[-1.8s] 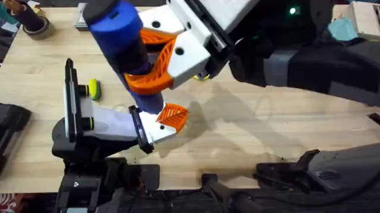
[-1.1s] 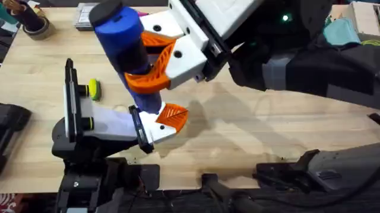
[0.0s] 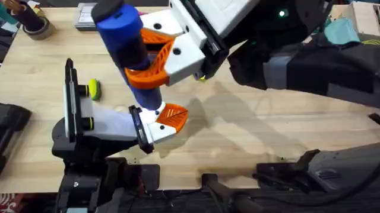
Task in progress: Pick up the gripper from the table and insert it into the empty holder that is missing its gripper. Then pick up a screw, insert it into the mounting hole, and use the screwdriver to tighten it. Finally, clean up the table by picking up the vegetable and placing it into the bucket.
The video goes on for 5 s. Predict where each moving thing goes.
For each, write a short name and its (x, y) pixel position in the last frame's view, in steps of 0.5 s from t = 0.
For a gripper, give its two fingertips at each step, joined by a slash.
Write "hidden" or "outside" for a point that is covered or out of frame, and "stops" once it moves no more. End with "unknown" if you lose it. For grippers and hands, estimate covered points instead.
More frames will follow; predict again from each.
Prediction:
blue electric screwdriver: (127, 51) (126, 51) (131, 59) (129, 57) (123, 34) (121, 31) (124, 38) (126, 48) (127, 55) (127, 59) (122, 50)
right gripper: (125, 69)/(122, 43) (125, 69)/(122, 43) (128, 74)/(125, 48) (126, 70)/(124, 46) (113, 46)/(113, 20) (110, 39)/(110, 14) (116, 50)/(115, 25) (121, 63)/(119, 38) (124, 69)/(121, 44) (124, 73)/(121, 47) (115, 60)/(114, 38)

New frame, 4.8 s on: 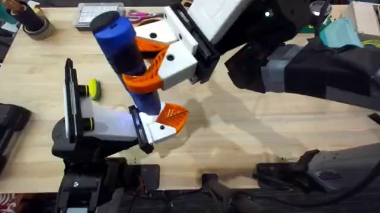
blue electric screwdriver: (125, 61) (118, 34) (109, 10) (107, 8) (115, 19) (118, 31) (119, 43) (123, 53) (127, 60) stops
right gripper: (122, 75)/(120, 49) (104, 38)/(104, 22) (85, 4)/(88, 0) (82, 0)/(86, 0) (96, 20)/(97, 0) (110, 47)/(108, 15) (116, 63)/(113, 31) (122, 74)/(119, 44) (126, 80)/(123, 51) stops

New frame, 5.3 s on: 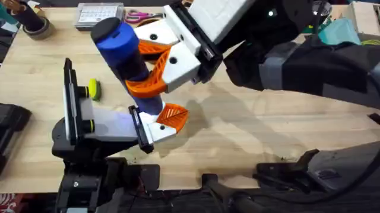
blue electric screwdriver: (126, 63) (126, 64) (128, 64) (128, 64) (126, 62) (125, 51) (122, 40) (123, 38) (121, 42) (122, 53) (124, 58)
right gripper: (125, 81)/(122, 53) (125, 81)/(121, 54) (126, 81)/(122, 54) (126, 81)/(122, 54) (123, 76)/(120, 50) (122, 65)/(120, 39) (118, 57)/(115, 26) (119, 56)/(116, 24) (118, 61)/(115, 31) (120, 72)/(116, 43) (122, 76)/(119, 48)

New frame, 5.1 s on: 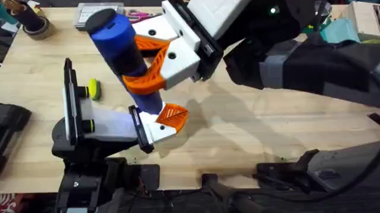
blue electric screwdriver: (124, 59) (126, 63) (126, 63) (127, 64) (129, 65) (121, 34) (131, 18) (183, 18) (220, 26) (234, 43) (249, 60)
right gripper: (123, 76)/(119, 49) (125, 79)/(121, 52) (125, 79)/(121, 52) (125, 80)/(122, 53) (127, 82)/(123, 55) (107, 40)/(107, 22) (108, 5)/(114, 0) (167, 0)/(178, 0) (209, 16)/(219, 13) (223, 43)/(230, 34) (238, 70)/(240, 55)

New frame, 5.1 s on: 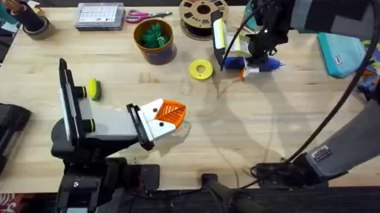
left gripper: (185, 105)/(186, 107) (179, 96)/(192, 120) (169, 78)/(191, 109) (138, 55)/(172, 73) (120, 63)/(157, 74) (103, 71)/(143, 75) (72, 74)/(116, 73) (69, 80)/(111, 78) (72, 92)/(108, 85) (75, 95)/(109, 87) (81, 94)/(105, 89)
right gripper: (240, 75)/(242, 59) (241, 73)/(243, 53) (234, 39)/(241, 21) (226, 31)/(234, 6) (226, 46)/(235, 21) (226, 61)/(235, 37) (226, 70)/(236, 46) stops

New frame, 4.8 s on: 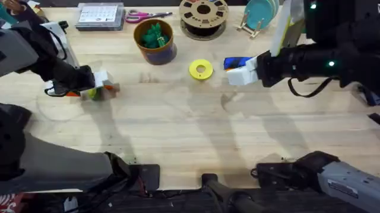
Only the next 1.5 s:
yellow and green toy corn: (94, 89) (91, 90) (88, 72) (119, 22)
left gripper: (77, 95)/(110, 88) (87, 92)/(97, 91) (83, 73)/(96, 71) (113, 21)/(127, 19)

